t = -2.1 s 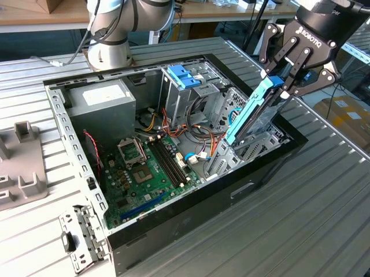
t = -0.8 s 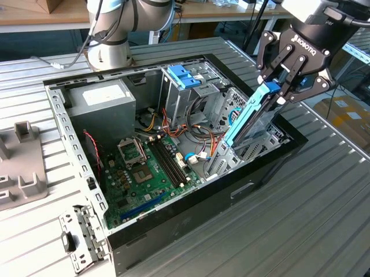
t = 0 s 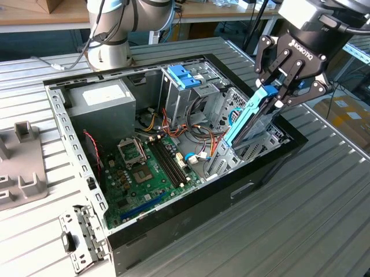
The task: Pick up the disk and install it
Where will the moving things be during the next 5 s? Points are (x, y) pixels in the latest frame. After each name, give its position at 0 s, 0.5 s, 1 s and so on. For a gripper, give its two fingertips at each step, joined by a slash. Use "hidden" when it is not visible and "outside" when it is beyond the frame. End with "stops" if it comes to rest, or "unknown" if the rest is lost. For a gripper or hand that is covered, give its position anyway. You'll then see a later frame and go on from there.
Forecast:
hard disk in blue caddy: (262, 113) (261, 113) (261, 114) (260, 115) (253, 124) (243, 139) (233, 154) stops
gripper: (257, 99)/(267, 110) (257, 101)/(266, 111) (256, 102)/(265, 113) (255, 104)/(264, 114) (254, 105)/(263, 116) (253, 106)/(263, 117) (252, 105)/(265, 118) (252, 105)/(265, 118) (254, 107)/(262, 117) (258, 112)/(258, 112) (259, 111)/(259, 112)

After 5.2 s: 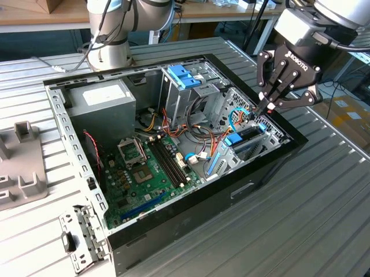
gripper: (261, 111)/(261, 111) (266, 110)/(266, 110) (270, 110)/(270, 110) (271, 109)/(271, 110) (271, 109)/(271, 110) (273, 109)/(273, 109) (278, 107)/(278, 107) (278, 107)/(279, 107) (280, 107)/(281, 107) (284, 105)/(284, 106) (284, 105)/(284, 106)

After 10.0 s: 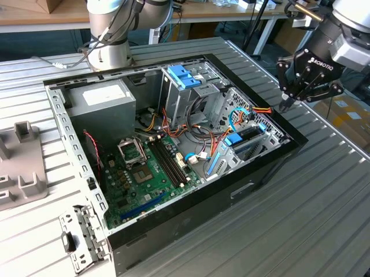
gripper: (283, 107)/(284, 107) (283, 107)/(284, 107) (284, 108)/(284, 108) (284, 108)/(284, 108) (280, 107)/(287, 109) (275, 104)/(293, 110) (276, 104)/(293, 110) (277, 104)/(294, 109) (278, 104)/(295, 109) stops

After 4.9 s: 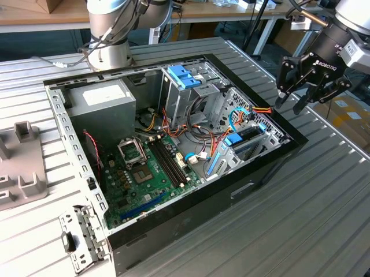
gripper: (280, 104)/(296, 109) (281, 104)/(297, 109) (282, 104)/(298, 109) (283, 104)/(299, 109) (281, 105)/(297, 111) (278, 105)/(294, 109) (275, 104)/(291, 108) (273, 104)/(288, 108) (271, 104)/(287, 109) stops

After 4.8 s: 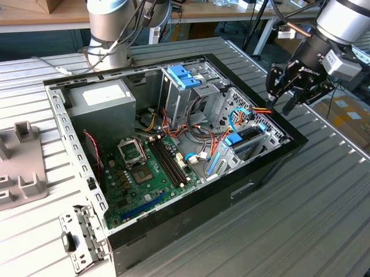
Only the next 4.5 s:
gripper: (270, 106)/(285, 110) (269, 107)/(284, 111) (267, 108)/(283, 112) (268, 108)/(282, 112) (273, 110)/(276, 111) (273, 110)/(276, 111) (273, 109)/(277, 110) (274, 104)/(277, 104) stops

